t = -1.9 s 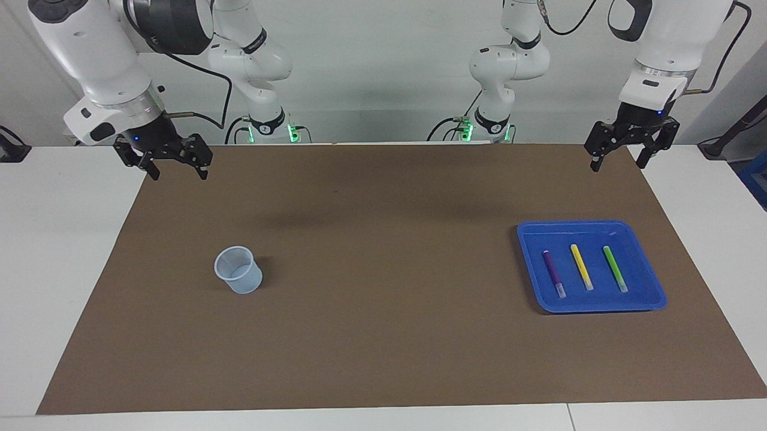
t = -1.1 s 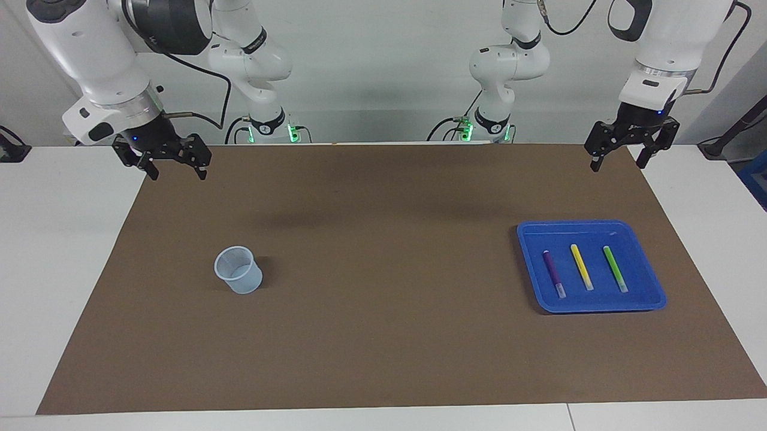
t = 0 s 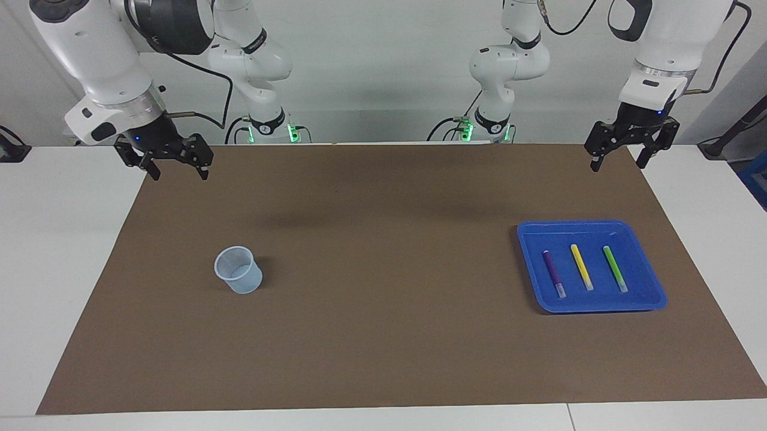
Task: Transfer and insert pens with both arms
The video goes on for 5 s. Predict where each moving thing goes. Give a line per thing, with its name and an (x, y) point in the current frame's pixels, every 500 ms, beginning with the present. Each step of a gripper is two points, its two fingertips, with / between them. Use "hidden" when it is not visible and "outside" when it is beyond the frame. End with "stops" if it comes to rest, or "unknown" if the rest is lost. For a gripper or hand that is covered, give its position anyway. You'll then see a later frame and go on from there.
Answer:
robot's left gripper: (597, 168)/(640, 165) (597, 168)/(640, 165) (597, 168)/(640, 165) (597, 168)/(640, 165) (597, 168)/(640, 164) (594, 174)/(634, 170) (593, 204)/(626, 198) (598, 230)/(629, 223) (620, 261)/(650, 255) (621, 278)/(651, 274) (616, 279)/(646, 277)
robot's right gripper: (159, 177)/(204, 176) (158, 177)/(202, 176) (157, 172)/(202, 172) (157, 172)/(202, 171) (159, 172)/(204, 172) (160, 172)/(205, 172) (160, 172)/(205, 172) (160, 172)/(205, 172) (160, 173)/(205, 172) (185, 173)/(227, 169) (259, 177)/(299, 173)

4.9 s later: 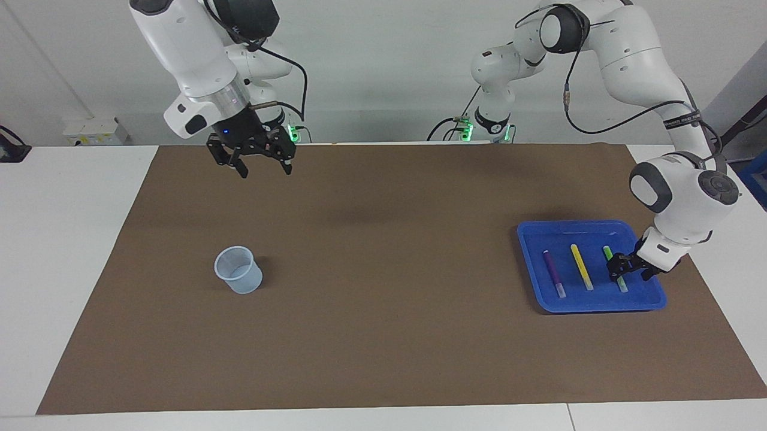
green pen: (615, 269) (615, 269) (615, 269) (616, 269) (619, 260) (623, 249) (591, 233) (549, 218) (501, 211) (467, 208) (452, 207)
robot's left gripper: (614, 279)/(644, 278) (616, 280)/(645, 279) (610, 278)/(638, 278) (612, 277)/(625, 277) (616, 275)/(621, 275) (627, 256)/(632, 256) (596, 241)/(600, 239) (555, 228)/(557, 225) (504, 221)/(506, 216) (469, 219)/(470, 214) (454, 219)/(455, 214)
robot's right gripper: (245, 175)/(286, 172) (277, 186)/(313, 184) (313, 191)/(349, 187) (336, 205)/(370, 200) (358, 218)/(391, 214) (355, 220)/(388, 215) (356, 219)/(390, 214) (368, 213)/(401, 207) (391, 200)/(422, 197) (405, 193)/(434, 191) (415, 190)/(441, 188)

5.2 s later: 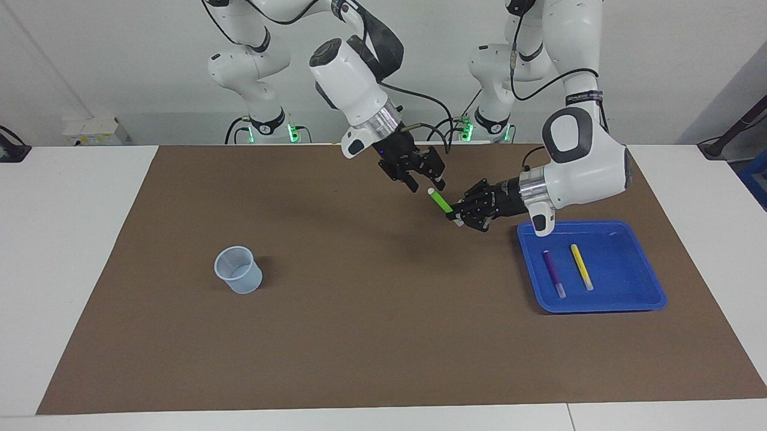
green pen: (446, 207) (444, 207) (442, 206) (441, 206) (441, 206) (427, 213) (382, 212) (313, 210) (243, 219) (211, 227) (214, 240)
robot's left gripper: (449, 217)/(450, 212) (446, 217)/(447, 211) (446, 216)/(447, 211) (446, 216)/(447, 211) (445, 216)/(446, 211) (448, 222)/(450, 205) (459, 229)/(465, 202) (477, 229)/(491, 208) (495, 232)/(516, 216) (523, 244)/(544, 232) (551, 250)/(575, 243)
robot's right gripper: (417, 190)/(442, 188) (418, 193)/(441, 191) (422, 194)/(437, 193) (423, 195)/(435, 194) (428, 194)/(434, 194) (416, 202)/(422, 201) (369, 202)/(376, 200) (303, 200)/(310, 197) (226, 211)/(233, 207) (199, 217)/(207, 213) (199, 234)/(206, 230)

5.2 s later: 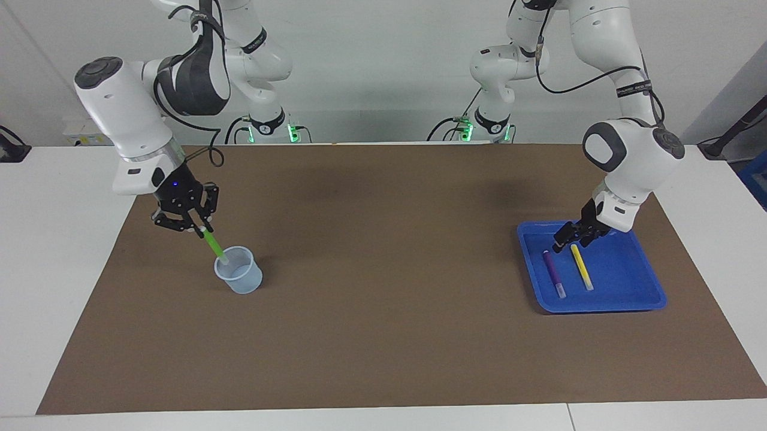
green pen: (215, 245) (231, 251) (241, 262) (236, 272) stops
yellow pen: (581, 267) (581, 267) (581, 267) (581, 267) (584, 268) (586, 263) (585, 255) (575, 249) (558, 239) (538, 229) (515, 223)
robot's left gripper: (558, 251)/(583, 246) (572, 263)/(600, 259) (577, 267)/(600, 266) (581, 270)/(600, 270) (581, 273)/(594, 272) (585, 273)/(591, 273) (584, 261)/(589, 261) (577, 256)/(582, 256) (558, 245)/(561, 243) (539, 237)/(541, 234) (514, 230)/(515, 226)
robot's right gripper: (203, 236)/(210, 231) (221, 240)/(228, 235) (219, 245)/(239, 228) (213, 240)/(244, 215) (221, 213)/(252, 189) (254, 182)/(288, 164) (279, 166)/(315, 154) (294, 157)/(328, 151) (330, 152)/(361, 153) (359, 158)/(388, 160) (381, 181)/(410, 182)

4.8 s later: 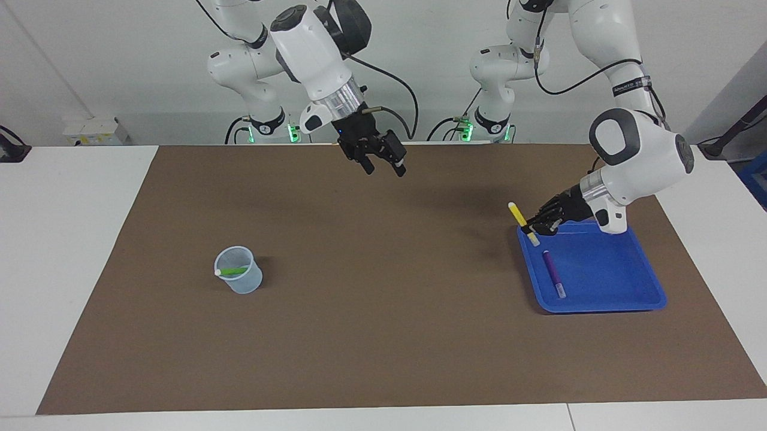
yellow pen: (524, 224) (498, 220) (487, 218) (471, 215) (447, 213) (441, 213) (441, 213) (441, 213) (441, 213) (433, 213) (416, 213)
robot's left gripper: (524, 232)/(525, 228) (500, 228)/(500, 223) (489, 226)/(489, 221) (470, 223)/(471, 218) (449, 221)/(449, 216) (444, 222)/(444, 216) (442, 221)/(442, 216) (443, 221)/(444, 216) (443, 220)/(444, 215) (443, 221)/(444, 215) (457, 229)/(462, 204)
robot's right gripper: (373, 173)/(402, 175) (398, 194)/(427, 194) (408, 200)/(438, 201) (429, 201)/(457, 201) (435, 204)/(458, 204) (440, 206)/(454, 206) (435, 207)/(451, 207) (431, 210)/(447, 209) (436, 210)/(443, 209) (436, 210)/(443, 209) (424, 214)/(431, 213)

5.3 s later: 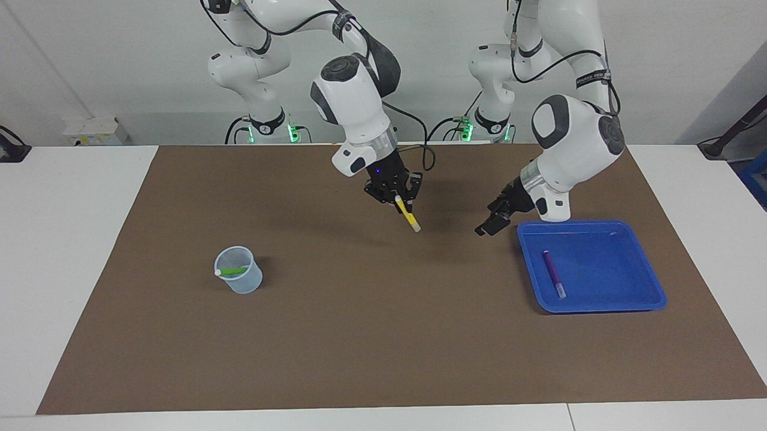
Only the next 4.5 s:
yellow pen: (407, 213) (347, 209) (282, 217) (240, 226) (221, 232) (221, 236) (222, 239) (231, 250) (239, 265) (240, 269)
robot's left gripper: (479, 233)/(490, 211) (531, 240)/(548, 226) (562, 249)/(585, 241) (563, 255)/(585, 252) (566, 265)/(586, 263) (564, 269)/(585, 268) (558, 275)/(579, 275) (555, 278)/(573, 277) stops
robot's right gripper: (403, 211)/(410, 211) (346, 204)/(353, 202) (266, 218)/(273, 215) (236, 223)/(244, 221) (210, 233)/(218, 230) (217, 237)/(224, 233) (219, 241)/(226, 237) (212, 244)/(232, 231) (202, 246)/(237, 224) (199, 245)/(236, 225)

